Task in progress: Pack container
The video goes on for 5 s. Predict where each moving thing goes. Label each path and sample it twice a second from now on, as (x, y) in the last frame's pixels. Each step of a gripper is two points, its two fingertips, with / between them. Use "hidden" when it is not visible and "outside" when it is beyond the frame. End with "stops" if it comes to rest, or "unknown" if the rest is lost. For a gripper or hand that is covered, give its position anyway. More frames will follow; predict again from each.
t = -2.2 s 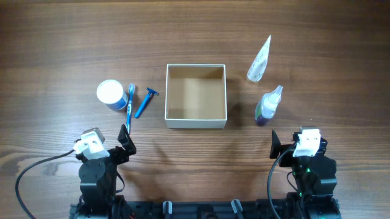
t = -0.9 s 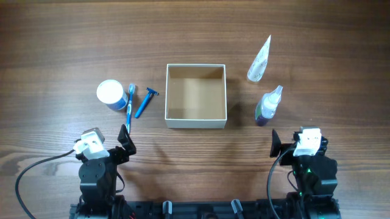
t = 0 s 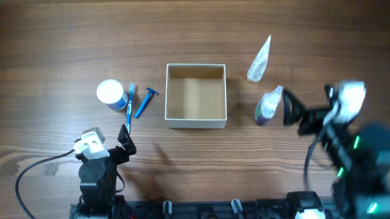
white tube: (260, 61) (260, 61) (260, 61) (251, 62) (228, 64) (215, 67) (216, 70) (217, 73) stops
robot's right gripper: (287, 84)/(325, 80) (258, 35)/(287, 38) (252, 51)/(276, 57) (267, 52)/(268, 52) (264, 36)/(266, 36) (214, 66)/(215, 66) (216, 65)/(219, 65) (208, 57)/(234, 56) (273, 70)/(307, 81) (259, 94)/(288, 102) (260, 97)/(278, 102)

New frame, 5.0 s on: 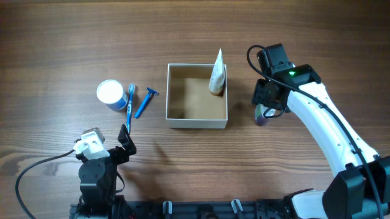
clear pump bottle: (268, 107) (267, 108) (263, 95) (240, 87) (214, 102) (218, 103) stops
robot's left gripper: (94, 135)/(123, 126) (94, 135)/(123, 126) (94, 135)/(123, 126) (94, 135)/(123, 126) (94, 135)/(123, 126) (94, 135)/(123, 126) (94, 135)/(123, 126) (94, 135)/(123, 126) (92, 127)/(122, 119) (75, 117)/(108, 104) (84, 86)/(114, 73)
robot's right gripper: (260, 97)/(278, 102) (261, 100)/(278, 105) (265, 99)/(277, 102) (240, 86)/(254, 85) (204, 86)/(217, 86) (213, 91)/(225, 90) (209, 90)/(233, 92) (274, 59)/(307, 76) (288, 61)/(315, 83) (279, 67)/(306, 87) (279, 62)/(306, 82)

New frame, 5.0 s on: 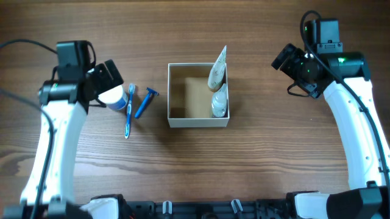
blue jar with white top: (112, 95) (112, 95) (112, 94) (108, 91) (108, 90) (108, 90) (107, 91) (106, 94) (106, 95) (106, 97) (110, 82)
robot's left gripper: (84, 86)/(114, 73) (99, 91)/(125, 82) (99, 90)/(123, 82) (94, 91)/(122, 81) (86, 90)/(114, 80) (94, 88)/(121, 78) (94, 88)/(121, 78) (91, 85)/(118, 75) (90, 96)/(118, 85) (95, 96)/(117, 87) (97, 85)/(118, 76)

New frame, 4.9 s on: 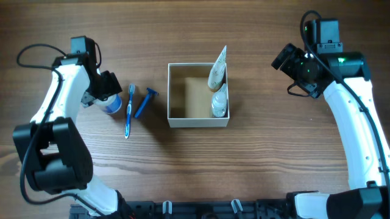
blue jar with white top: (107, 99) (139, 74) (186, 81) stops
blue and white toothbrush: (129, 111) hidden hidden hidden (129, 111) (129, 111) (129, 111) (128, 111) (129, 108) (144, 94) (169, 82)
robot's left gripper: (96, 100)/(116, 91) (156, 59)/(180, 58) (179, 77)/(201, 78) (174, 76)/(200, 77) (166, 68)/(196, 69) (108, 82)/(137, 73) (120, 109)/(138, 103) (123, 113)/(137, 110) (128, 115)/(130, 115) (148, 80)/(149, 80) (170, 78)/(171, 78)

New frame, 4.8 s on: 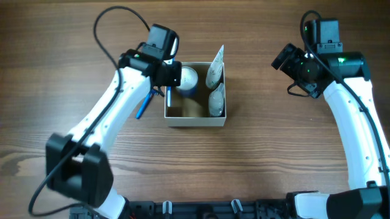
blue and white toothbrush: (169, 78) (169, 89) (171, 92) stops
blue razor: (146, 102) (146, 102) (146, 102) (146, 102) (146, 102) (142, 94) (153, 93) (174, 96) (197, 105) stops
robot's left gripper: (170, 75)/(171, 75) (169, 86)/(171, 86) (162, 83)/(177, 84) (117, 90)/(139, 88) (134, 100)/(152, 100) (140, 102)/(140, 102) (165, 71)/(166, 71) (170, 86)/(176, 86) (135, 68)/(159, 66) (60, 67)/(93, 49) (58, 66)/(92, 48)

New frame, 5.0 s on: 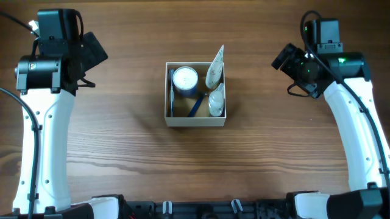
robot's left gripper: (58, 66)/(92, 48) (58, 66)/(92, 49) (58, 66)/(92, 48) (59, 66)/(92, 49) (59, 66)/(92, 49) (59, 66)/(92, 49) (56, 81)/(91, 61) (81, 138)/(109, 122) (93, 147)/(119, 133) stops
robot's right gripper: (280, 62)/(306, 82) (308, 74)/(346, 86) (287, 122)/(320, 128) (282, 130)/(314, 135) (275, 133)/(306, 136) stops

